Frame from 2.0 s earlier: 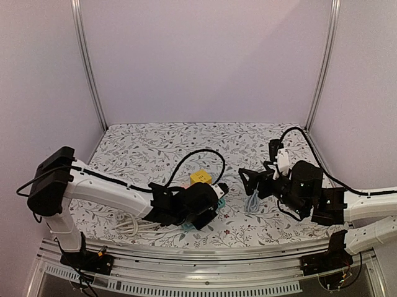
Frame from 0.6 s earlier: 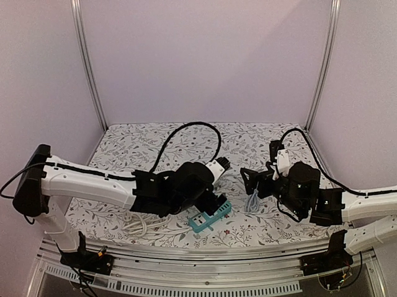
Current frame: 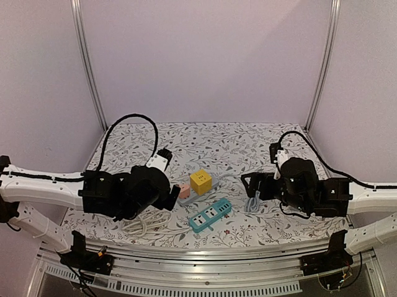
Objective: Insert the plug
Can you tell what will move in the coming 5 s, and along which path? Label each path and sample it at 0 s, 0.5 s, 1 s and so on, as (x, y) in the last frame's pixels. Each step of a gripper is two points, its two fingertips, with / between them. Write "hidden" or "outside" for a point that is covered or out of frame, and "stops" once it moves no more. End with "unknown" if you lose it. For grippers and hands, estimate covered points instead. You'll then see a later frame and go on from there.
light blue plug adapter: hidden (295, 204) (295, 204) (295, 204) (295, 203) (293, 203) (291, 203) (285, 201) (280, 199) (279, 198) (277, 195)
robot's left gripper: (150, 173)/(178, 187) (138, 179)/(165, 191) stops
robot's right gripper: (242, 177)/(266, 176) (273, 179)/(294, 191) (281, 194)/(303, 204) (288, 188)/(308, 199) (285, 192)/(301, 201) (286, 198)/(298, 204) (287, 197)/(296, 202) (277, 192)/(288, 200) (274, 191)/(287, 196) (273, 192)/(287, 194) (274, 192)/(284, 194)

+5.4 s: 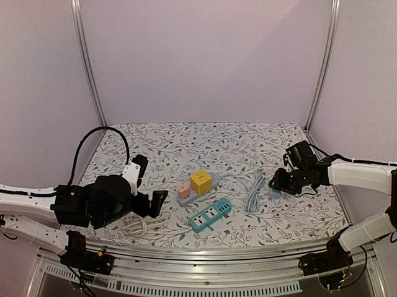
light blue plug adapter: (275, 192) (255, 175) (232, 167) (219, 163) (213, 164) (206, 191) (204, 200) hidden hidden hidden hidden
robot's left gripper: (142, 182)/(167, 193) (175, 172)/(199, 185) (204, 162)/(229, 175) (208, 161)/(231, 170) (207, 157)/(218, 160) (208, 158)/(216, 160) (196, 174)/(214, 182) (196, 190)/(212, 199) (196, 197)/(208, 204) (198, 198)/(208, 203) (197, 191)/(206, 198)
robot's right gripper: (270, 184)/(279, 187) (261, 151)/(264, 159) (231, 156)/(232, 166) (220, 153)/(220, 163) (217, 151)/(217, 161) (217, 154)/(217, 155) (230, 159)/(237, 168) (251, 160)/(265, 168) (263, 167)/(276, 174) (264, 168)/(277, 174) (255, 173)/(269, 176)

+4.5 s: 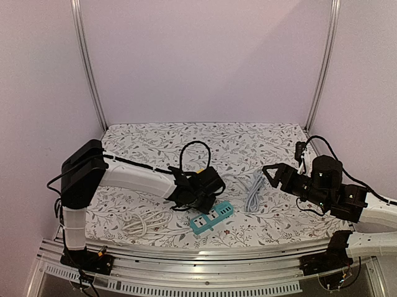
light blue plug adapter: hidden hidden (195, 199) (197, 201) (198, 202) (201, 203) (205, 202) (209, 203) (210, 203) (210, 203) (213, 203)
robot's left gripper: (198, 198)/(208, 203) (197, 191)/(206, 198) (194, 194)/(201, 205) (197, 196)/(203, 207) (199, 197)/(205, 209) (202, 195)/(207, 207) (204, 196)/(210, 208) (209, 198)/(215, 210) (209, 198)/(215, 210) (209, 197)/(215, 210) (206, 190)/(220, 217)
robot's right gripper: (264, 168)/(277, 174) (254, 173)/(268, 176) (231, 182)/(242, 183) (212, 195)/(223, 197) (205, 198)/(216, 202) (204, 201)/(214, 205) (205, 204)/(212, 207) (205, 206)/(210, 208) (205, 207)/(210, 209) (206, 208)/(210, 209) (209, 208)/(214, 209)

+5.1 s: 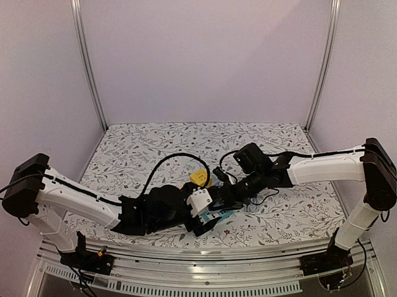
light blue plug adapter: (215, 203) (228, 197) hidden hidden hidden hidden hidden hidden hidden hidden hidden
robot's left gripper: (206, 190)/(220, 218) (191, 183)/(211, 208) (148, 172)/(171, 186) (133, 175)/(155, 185) stops
robot's right gripper: (210, 209)/(215, 209) (221, 201)/(226, 199) (226, 191)/(230, 186) (224, 205)/(226, 199) (221, 210)/(222, 202) (219, 208)/(217, 200) (215, 214)/(212, 206) (216, 216)/(213, 208) (216, 212)/(213, 205) (215, 210)/(212, 203) (215, 214)/(213, 207)

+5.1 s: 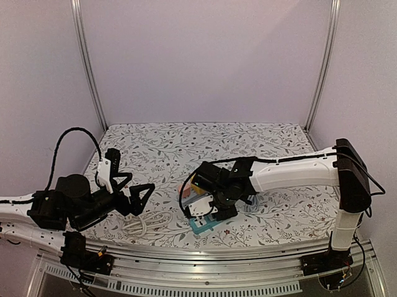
teal power strip: (212, 219) (215, 230) stops
robot's right gripper: (216, 215)/(213, 208) (218, 229)/(216, 221) (217, 232)/(215, 225) (216, 232)/(214, 225) (214, 233)/(210, 216) (217, 233)/(211, 210) (227, 230)/(223, 204) (226, 215)/(231, 185) (221, 186)/(241, 160) (237, 158)/(264, 151) (270, 140)/(290, 145)

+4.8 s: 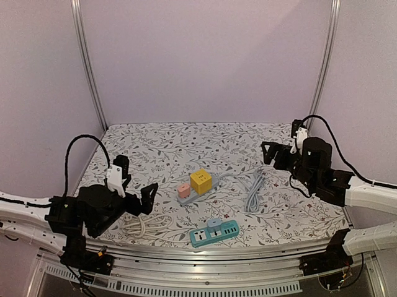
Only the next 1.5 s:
robot's left gripper: (131, 177)/(157, 185) (124, 174)/(151, 178) (122, 171)/(149, 173) (123, 170)/(150, 173)
robot's right gripper: (262, 144)/(284, 147) (273, 140)/(293, 145) stops

